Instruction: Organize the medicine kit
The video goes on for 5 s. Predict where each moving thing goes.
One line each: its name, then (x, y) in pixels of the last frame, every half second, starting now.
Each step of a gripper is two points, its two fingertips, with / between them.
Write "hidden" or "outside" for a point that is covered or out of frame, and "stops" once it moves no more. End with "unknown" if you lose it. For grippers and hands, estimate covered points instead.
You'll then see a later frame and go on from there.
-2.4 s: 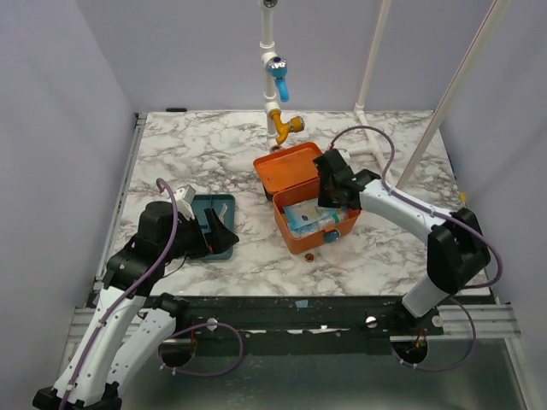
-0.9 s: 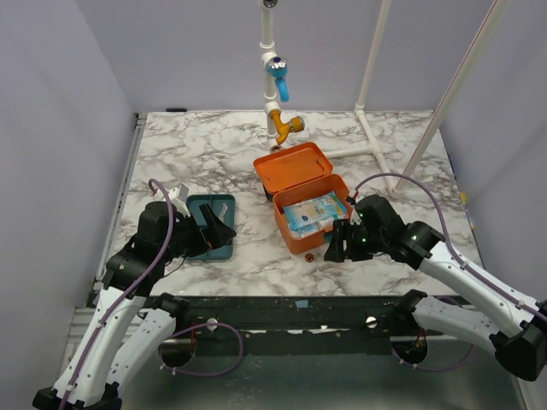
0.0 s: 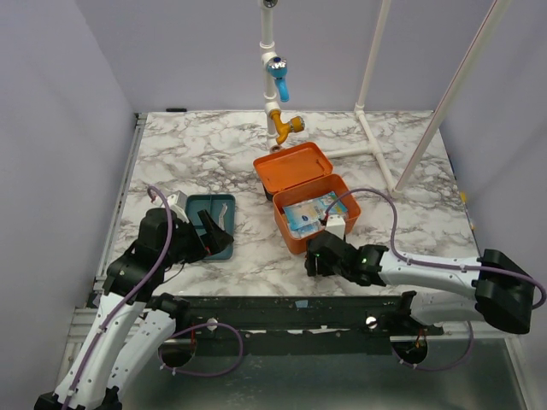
teal divided tray: (208, 226) (208, 226) (208, 226) (208, 226) (208, 226) (208, 226) (208, 226) (208, 226) (208, 226) (218, 230) (227, 231)
black-handled scissors: (221, 225) (221, 225) (221, 225) (221, 225) (221, 225) (221, 225) (221, 225) (221, 225) (221, 225) (231, 228) (239, 228)
robot's left gripper: (206, 246)/(232, 237) (206, 246)/(232, 237) (206, 246)/(232, 238) (206, 246)/(232, 237) (206, 243)/(232, 234) (191, 234)/(218, 222) (170, 222)/(194, 206) (169, 221)/(189, 208) (177, 224)/(190, 217) (190, 231)/(195, 229) (212, 235)/(214, 234)
robot's right gripper: (306, 263)/(325, 261) (305, 263)/(321, 261) (305, 256)/(316, 255) (307, 254)/(313, 254) (308, 245)/(314, 245) (296, 242)/(303, 241) (292, 245)/(298, 244) (293, 245)/(299, 243) (295, 248)/(301, 247) (296, 249)/(301, 248) (289, 256)/(295, 254)

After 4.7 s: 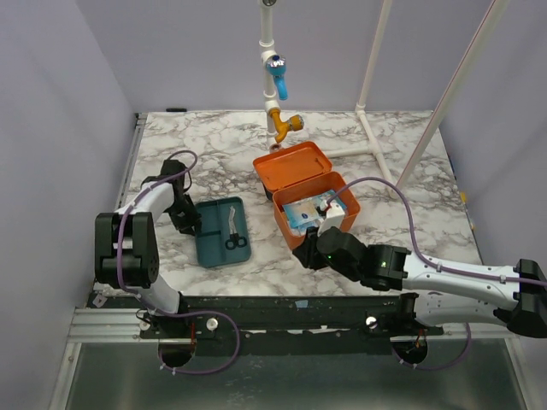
teal divided tray: (222, 231) (229, 231) (236, 231) stops
black-handled scissors: (235, 229) (241, 228) (248, 227) hidden (250, 226) stops
robot's left gripper: (196, 233)/(200, 231) (215, 240)/(217, 239) (223, 247)/(226, 246) (201, 234)/(221, 226) (166, 232)/(196, 218) (153, 230)/(186, 219) stops
robot's right gripper: (296, 249)/(301, 248) (282, 259)/(288, 256) (259, 264)/(264, 261) (236, 263)/(241, 259) (225, 260)/(230, 257) (224, 253)/(230, 251) (220, 243)/(231, 239) (223, 235)/(236, 231) (232, 216)/(245, 213) (229, 222)/(240, 219) (232, 226)/(237, 224)

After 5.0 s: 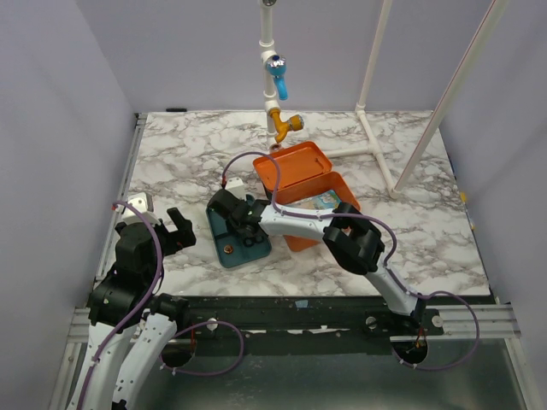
teal divided tray: (238, 231) (235, 232) (229, 235) (224, 235) (229, 243) (236, 251) stops
small round copper tin: (228, 249) (226, 251) (224, 254) (226, 261) (236, 269) (246, 276) stops
black-handled scissors: (250, 226) (248, 228) (242, 231) (239, 240) (247, 247) (256, 254) stops
robot's right gripper: (232, 226)/(237, 224) (235, 226)/(235, 226) (226, 227)/(226, 227) (222, 226)/(222, 226) (227, 231)/(227, 231) (234, 245)/(234, 245) (234, 244)/(242, 240) (239, 255)/(249, 250) (237, 260)/(246, 255) (242, 259)/(242, 259) (240, 257)/(240, 257)

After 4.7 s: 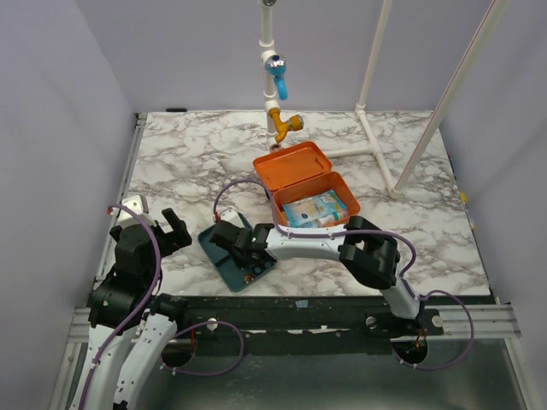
orange medicine box: (306, 197) (306, 197) (306, 197) (306, 197) (306, 197) (306, 197) (306, 197) (306, 197) (309, 206) (301, 211) (294, 218)
teal divided tray: (237, 252) (233, 249) (237, 246) (274, 228) (321, 210) (328, 212) (336, 214) (343, 215) (342, 216) (332, 221) (319, 224)
small round copper tin: (249, 278) (248, 276) (259, 272) (297, 255) (330, 243) (336, 246) (342, 249) (349, 251) (348, 252) (346, 256) (338, 257)
black-handled scissors: (257, 255) (255, 253) (261, 247) hidden (341, 220) (348, 223) (356, 226) (363, 229) (363, 230) (355, 231) hidden
robot's left gripper: (149, 233)/(181, 222) (147, 234)/(180, 222) (134, 242)/(165, 224) (149, 234)/(181, 222) (203, 230)/(231, 223) (248, 223)/(275, 215) (273, 211)/(298, 201) (278, 217)/(291, 213) (277, 217)/(280, 217) (261, 216)/(262, 216) (248, 221)/(248, 221)
robot's right gripper: (242, 259)/(242, 259) (240, 256)/(240, 256) (247, 251)/(247, 251) (287, 231)/(287, 231) (327, 217)/(327, 217) (339, 222)/(339, 222) (345, 221)/(345, 221) (347, 224)/(347, 224) (347, 225)/(347, 225) (338, 230)/(338, 230) (322, 231)/(322, 231)

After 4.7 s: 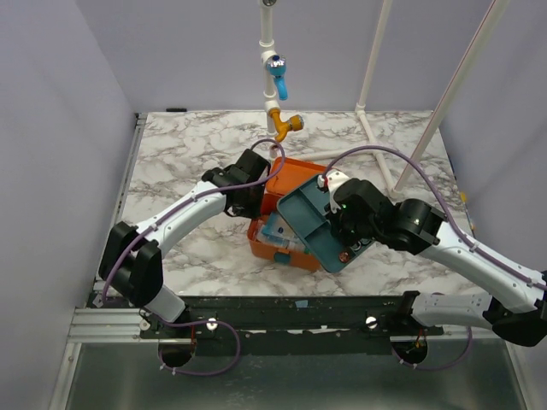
orange medicine box: (296, 214) (292, 221) (288, 229) (287, 234) stops
teal divided tray: (326, 223) (314, 226) (302, 228) (292, 231) (283, 235) (275, 239) (276, 242) (277, 245) stops
small round copper tin: (344, 256) (335, 257) (326, 258) (317, 259) (308, 261) (299, 264) (302, 266) (304, 268) stops
black-handled scissors: (350, 231) hidden hidden hidden hidden (301, 237) stops
robot's left gripper: (256, 217)/(256, 217) (245, 225)/(245, 225) (241, 220)/(253, 227) (209, 197)/(234, 201) (187, 209)/(219, 207) (185, 216)/(217, 213) stops
robot's right gripper: (333, 231)/(333, 231) (314, 234)/(314, 234) (307, 235)/(307, 235) (299, 240)/(299, 240) (288, 247)/(288, 247) (283, 244)/(283, 244) (286, 247)/(286, 247) (288, 251)/(288, 251) (287, 254)/(287, 254) (284, 254)/(292, 244) (306, 209)/(324, 201)

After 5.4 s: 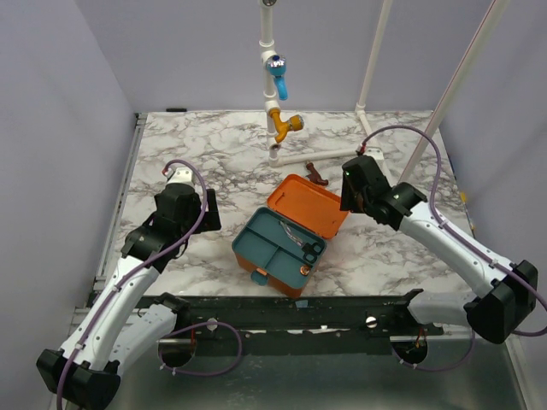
orange medicine box: (291, 236) (291, 236) (291, 236) (291, 236) (291, 236) (291, 233) (289, 230) (286, 226) (283, 232) (280, 239) (277, 247)
robot's left gripper: (183, 216)/(215, 213) (185, 216)/(217, 213) (187, 216)/(219, 214) (213, 221)/(241, 223) (223, 231)/(249, 234) (224, 237)/(249, 239) (225, 237)/(249, 239) (225, 237)/(250, 239) (225, 237)/(250, 239) (209, 221)/(237, 224) (188, 219)/(219, 218)
robot's right gripper: (345, 200)/(360, 201) (364, 215)/(367, 216) (358, 228)/(358, 228) (352, 220)/(352, 220) (344, 216)/(344, 216) (343, 211)/(343, 211) (332, 211)/(332, 211) (327, 194)/(327, 194) (320, 194)/(320, 194) (317, 202)/(317, 202) (295, 220)/(295, 220)

